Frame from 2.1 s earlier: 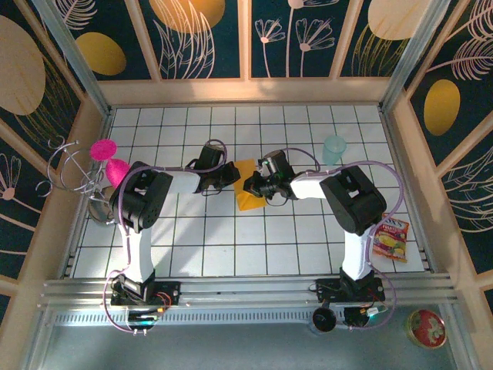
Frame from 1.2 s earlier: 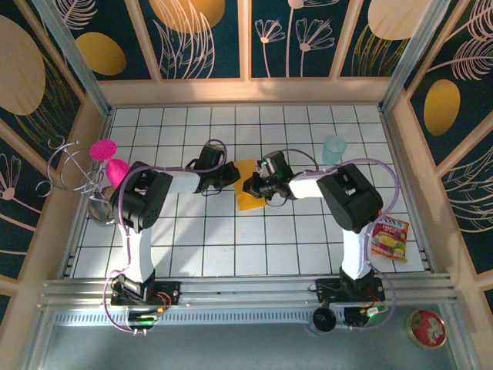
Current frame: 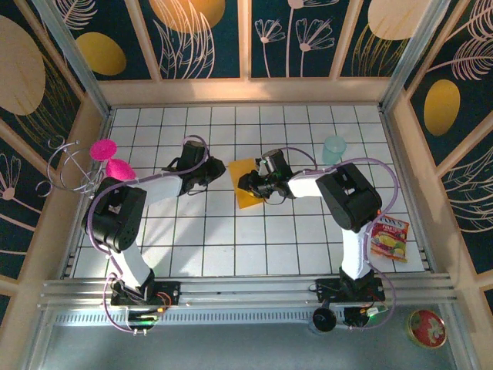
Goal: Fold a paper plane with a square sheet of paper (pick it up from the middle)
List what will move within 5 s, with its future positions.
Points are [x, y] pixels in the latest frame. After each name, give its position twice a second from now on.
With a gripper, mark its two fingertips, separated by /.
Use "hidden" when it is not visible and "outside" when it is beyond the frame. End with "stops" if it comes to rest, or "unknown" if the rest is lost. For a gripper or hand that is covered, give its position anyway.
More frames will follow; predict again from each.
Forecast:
robot's left gripper: [219, 170]/[222, 168] [234, 181]/[234, 181] [237, 187]/[238, 187] [236, 188]/[236, 188] [236, 188]/[236, 188] [239, 181]/[239, 181] [246, 195]/[246, 195] [248, 194]/[248, 194] [246, 199]/[246, 199] [246, 198]/[246, 198] [238, 207]/[238, 207]
robot's right gripper: [238, 186]/[243, 189] [242, 190]/[243, 190] [242, 190]/[243, 190] [244, 185]/[244, 185] [247, 184]/[247, 184] stops

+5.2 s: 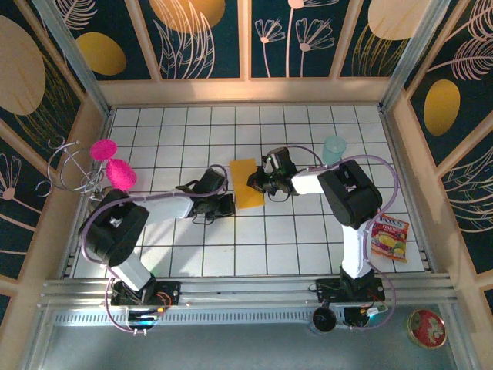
robot's left gripper: [232, 211]/[232, 211] [245, 195]/[245, 195] [240, 201]/[240, 201] [240, 202]/[240, 202] [240, 202]/[240, 202] [242, 187]/[245, 185] [235, 190]/[238, 188] [235, 190]/[238, 188] [235, 190]/[237, 189] [235, 190]/[237, 188] [222, 180]/[229, 175]
robot's right gripper: [247, 185]/[247, 185] [247, 185]/[247, 185] [246, 185]/[246, 185] [248, 187]/[248, 187] [265, 169]/[265, 169] [258, 183]/[261, 185] [252, 185]/[256, 189] [252, 186]/[256, 190] [249, 186]/[252, 188] [246, 187]/[247, 188] [252, 175]/[252, 175]

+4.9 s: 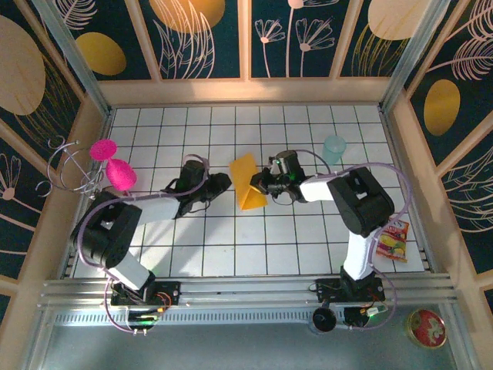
folded orange paper: [248, 181] [246, 155] [243, 155] [240, 156] [236, 158] [203, 155] [208, 166] [225, 177] [226, 178] [228, 179] [241, 183]
robot's left gripper: [224, 186]/[230, 182] [229, 173]/[236, 164] [238, 172]/[242, 166] [239, 170]/[241, 168] [236, 171]/[237, 171] [199, 166]/[200, 166] [208, 181]/[209, 181] [230, 185]/[241, 184] [201, 182]/[216, 175] [193, 189]/[213, 176] [200, 191]/[219, 179]
robot's right gripper: [249, 183]/[249, 183] [251, 158]/[251, 159] [249, 158]/[249, 158] [249, 159]/[249, 160] [269, 154]/[276, 160] [278, 157]/[288, 163] [280, 157]/[290, 163] [282, 160]/[292, 166] [235, 172]/[242, 173] [225, 179]/[232, 180] [246, 186]/[253, 187]

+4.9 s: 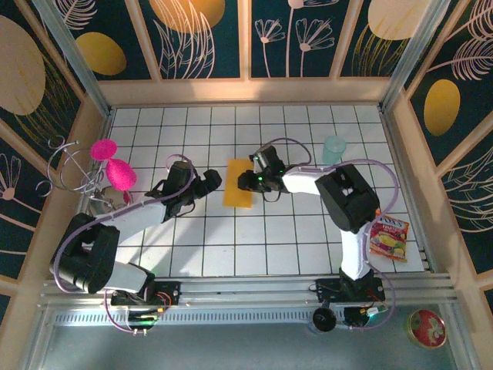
folded orange paper: [239, 183] [250, 186] stops
robot's left gripper: [196, 190]/[216, 178] [216, 190]/[229, 181] [231, 204]/[238, 200] [233, 208]/[239, 204] [238, 207]/[242, 204] [243, 201]/[247, 197] [240, 203]/[246, 198] [235, 205]/[242, 200] [237, 203]/[241, 199] [237, 195]/[239, 193] [238, 190]/[240, 188]
robot's right gripper: [239, 184]/[246, 185] [250, 177]/[257, 179] [252, 185]/[258, 187] stops

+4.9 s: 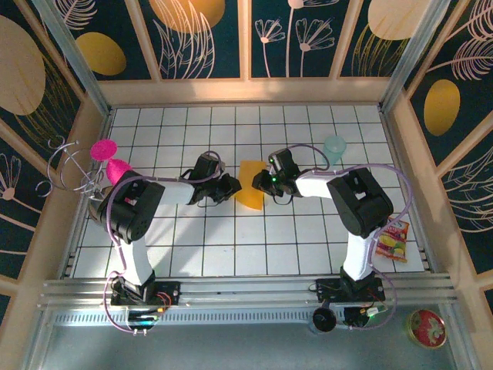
folded orange paper: [250, 185] [251, 185] [247, 181] [247, 181] [247, 181] [245, 183] [242, 188] [241, 191] stops
robot's left gripper: [238, 191]/[240, 189] [239, 189]/[239, 189] [238, 184]/[238, 184] [238, 184]/[238, 184] [238, 183]/[238, 183] [228, 180]/[233, 176] [235, 169]/[239, 165] [238, 178]/[240, 177] stops
robot's right gripper: [254, 184]/[259, 186] [253, 181]/[264, 184] [239, 186]/[252, 180] [237, 201]/[249, 191] [242, 196]/[246, 192] [240, 198]/[240, 198] [237, 205]/[238, 205] [240, 202]/[240, 202] [246, 199]/[246, 199] stops

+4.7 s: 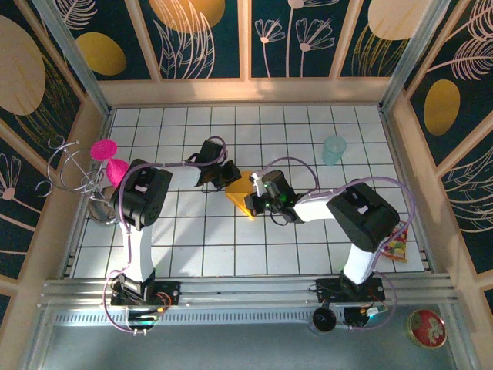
robot's left gripper: [238, 178]/[239, 178] [238, 173]/[240, 172] [230, 178]/[232, 177] [230, 192]/[231, 190] [236, 198]/[237, 198] stops
robot's right gripper: [245, 200]/[245, 200] [245, 203]/[246, 203] [245, 202]/[245, 202] [243, 202]/[244, 202] [244, 201]/[244, 201] [243, 201]/[244, 201] [243, 201]/[244, 201] [251, 190]/[256, 190] [241, 196]/[241, 196] [239, 200]/[240, 200] [240, 207]/[240, 207]

